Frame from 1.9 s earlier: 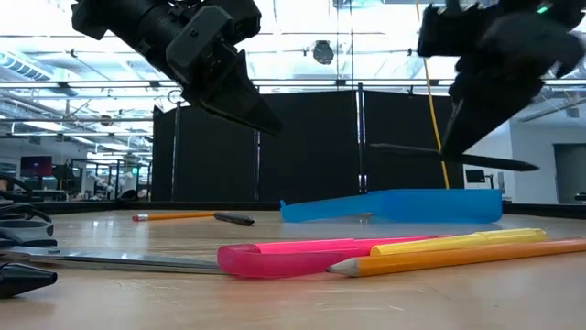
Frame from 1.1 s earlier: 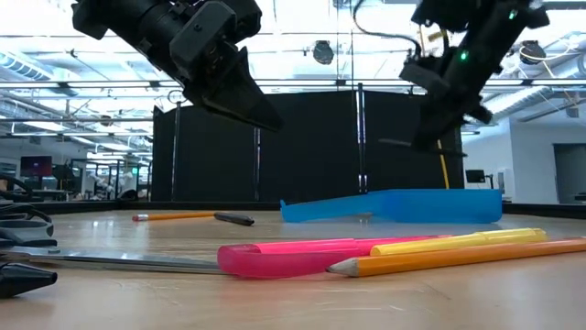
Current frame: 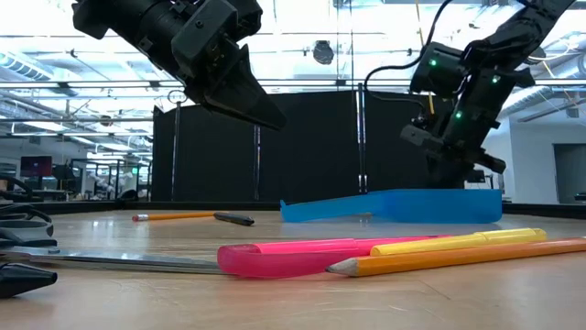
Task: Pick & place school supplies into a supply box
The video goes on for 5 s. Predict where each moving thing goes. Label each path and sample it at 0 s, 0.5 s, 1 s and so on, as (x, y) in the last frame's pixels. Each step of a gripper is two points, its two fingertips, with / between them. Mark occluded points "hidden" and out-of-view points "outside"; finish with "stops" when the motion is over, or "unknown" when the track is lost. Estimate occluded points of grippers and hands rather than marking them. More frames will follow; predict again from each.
robot's left gripper: (282, 125)/(284, 122) (281, 127)/(283, 124) (280, 127)/(282, 125) (282, 113)/(283, 110) (290, 92)/(289, 88) (267, 73)/(264, 65) (217, 58)/(210, 49) (203, 57)/(196, 49) (198, 53)/(190, 44) stops
robot's right gripper: (424, 201)/(429, 202) (414, 196)/(417, 197) (381, 171)/(383, 173) (343, 114)/(344, 118) (315, 149)/(317, 152) (305, 146)/(307, 149) (264, 153)/(272, 160) (232, 189)/(242, 193) (224, 205)/(236, 209) (225, 207)/(236, 211) (225, 223)/(237, 226)

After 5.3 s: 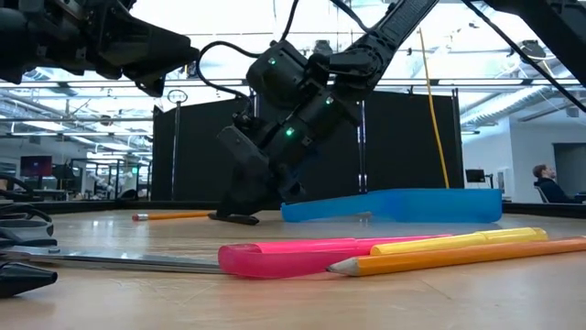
black pen: (233, 218) (230, 218) (229, 218) (228, 218) (227, 205) (226, 191) (256, 181) (305, 172) (354, 163) hidden hidden
robot's left gripper: (198, 53)/(190, 43) (198, 53)/(190, 43) (198, 53)/(190, 44) (197, 55)/(189, 46) (197, 56)/(189, 47) (197, 57)/(189, 48) (197, 60)/(189, 51) (196, 64)/(188, 55) (196, 67)/(189, 59) stops
robot's right gripper: (226, 228)/(237, 230) (231, 232)/(234, 232) (230, 230)/(231, 230) (226, 224)/(227, 224) (225, 216)/(227, 217) (224, 207)/(225, 208) (259, 169)/(260, 169) (297, 174)/(299, 174) (341, 160)/(342, 160) (394, 182)/(395, 182) (408, 202)/(409, 203)

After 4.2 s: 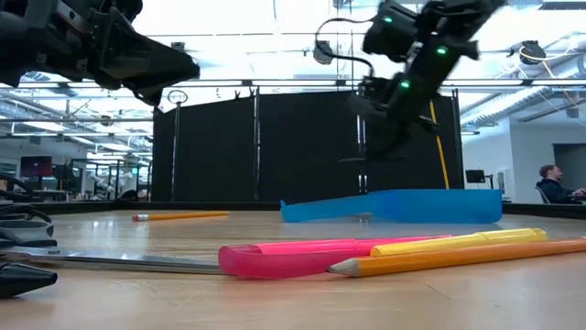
robot's right gripper: (369, 163)/(370, 163) (399, 190)/(401, 190) (413, 208)/(414, 208) (414, 211)/(418, 212) (398, 201)/(402, 202) (385, 191)/(389, 192) (366, 173)/(368, 174) (363, 158)/(363, 160) (344, 112)/(342, 116) (325, 159)/(320, 164) (340, 177)/(321, 185)

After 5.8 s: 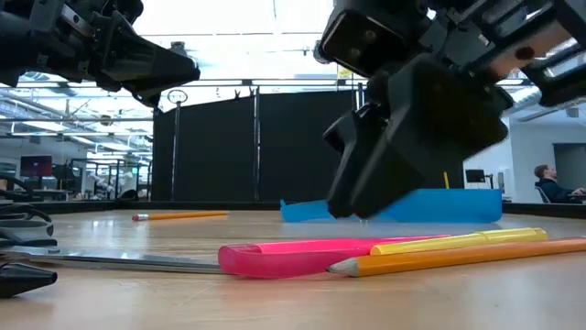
pink highlighter: (325, 255) (319, 254) (313, 254) (309, 254) (307, 252) (290, 250) (301, 240) (316, 199) (319, 173) (272, 205) (187, 231)
yellow highlighter: (460, 243) (455, 242) (450, 242) stops
metal scissors: (96, 258) (96, 258) (96, 258) (96, 258) (96, 256) (97, 252) (99, 250) stops
robot's right gripper: (337, 221)/(320, 225) (330, 247)/(309, 251) (334, 261)/(314, 261) (327, 267)/(312, 263) (324, 298)/(308, 292) (300, 313)/(297, 312) (286, 268)/(284, 268) (289, 201)/(289, 201) (304, 164)/(304, 165) (316, 144)/(316, 144) (288, 137)/(288, 137)

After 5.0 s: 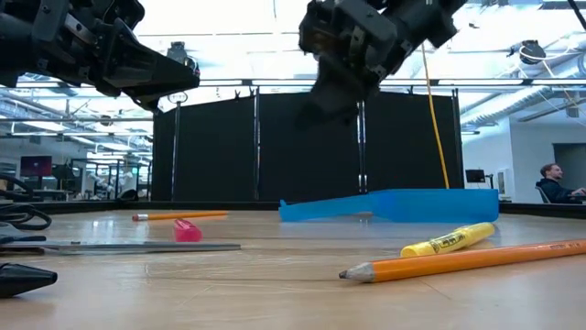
pink highlighter: (187, 231) (187, 231) (187, 231) (187, 231) (188, 230) (191, 229) (195, 227) (200, 226) (208, 226) (215, 226) (237, 226)
robot's right gripper: (288, 137)/(288, 137) (226, 143)/(231, 155) (193, 113)/(201, 129) (172, 158)/(203, 176) (157, 186)/(191, 198) (155, 229)/(190, 236) (179, 243)/(199, 245) (198, 255)/(204, 254) (212, 264)/(215, 263) (213, 247)/(216, 246) (229, 235)/(232, 234)

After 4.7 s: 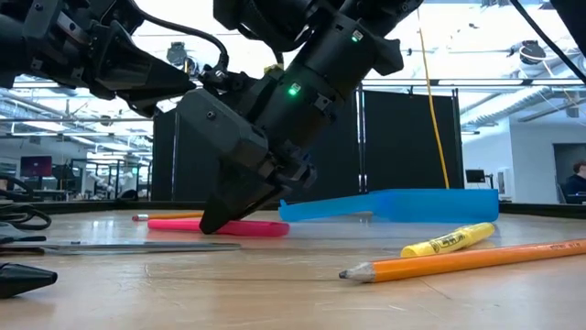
pink highlighter: (219, 226) (245, 223) (250, 215) (240, 219) (231, 222) (223, 225) (223, 225) (220, 224) (228, 223) (231, 223) (224, 224)
robot's right gripper: (221, 245)/(224, 245) (230, 226)/(232, 226) (240, 218)/(241, 218) (254, 186)/(256, 186) (275, 170)/(275, 170) (243, 166)/(249, 168) (208, 191)/(236, 203) (208, 206)/(234, 214) (216, 235)/(239, 240) (255, 252)/(264, 252) (261, 257)/(265, 258)

